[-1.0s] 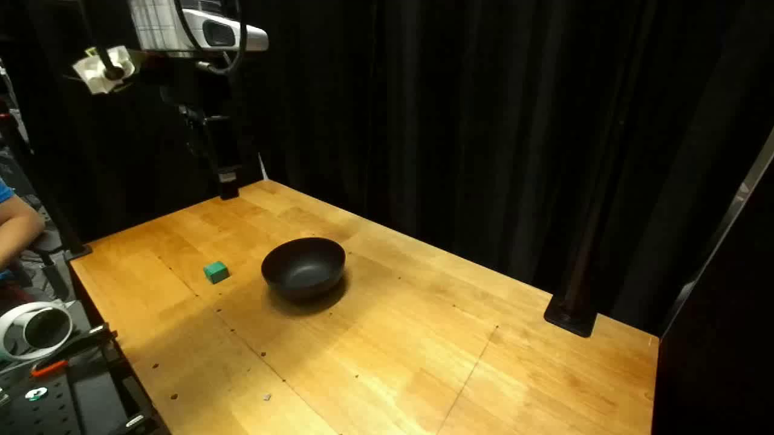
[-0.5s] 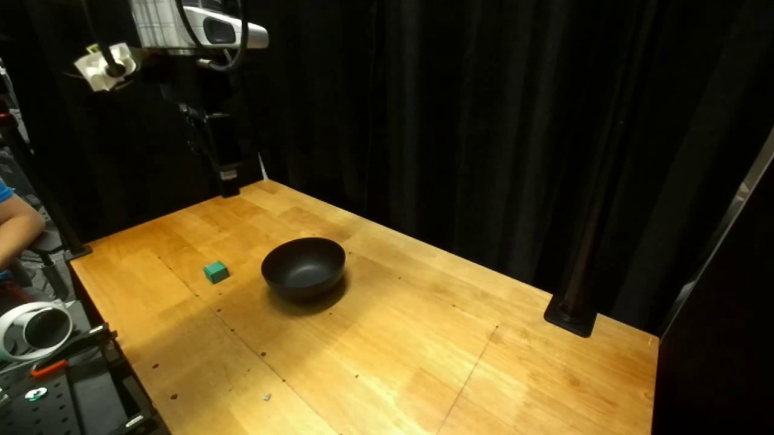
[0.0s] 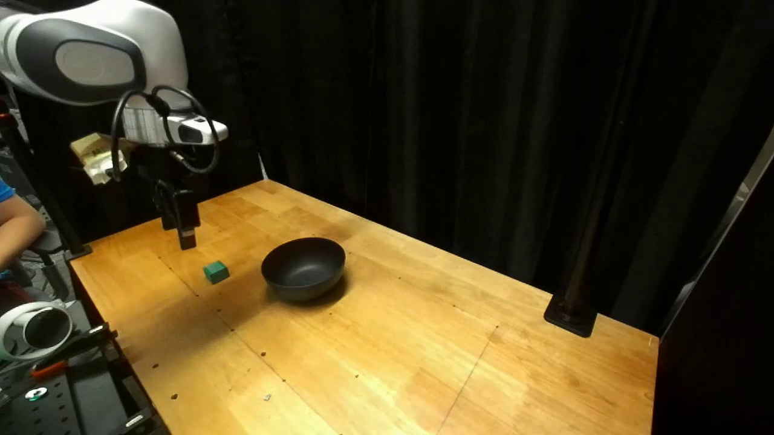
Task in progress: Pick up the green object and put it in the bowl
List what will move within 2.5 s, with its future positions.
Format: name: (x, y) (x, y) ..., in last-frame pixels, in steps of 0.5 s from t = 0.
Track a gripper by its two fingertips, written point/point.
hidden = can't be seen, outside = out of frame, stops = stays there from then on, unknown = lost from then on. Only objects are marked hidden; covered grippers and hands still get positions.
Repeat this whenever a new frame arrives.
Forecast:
green cube: (215, 272) (215, 272) (215, 272) (217, 271) (229, 264) (254, 239)
gripper: (190, 247)/(173, 230) (195, 261)/(180, 244) (213, 274)/(198, 259) (222, 280)/(214, 273) (233, 279)/(227, 274) (261, 239)/(257, 235)

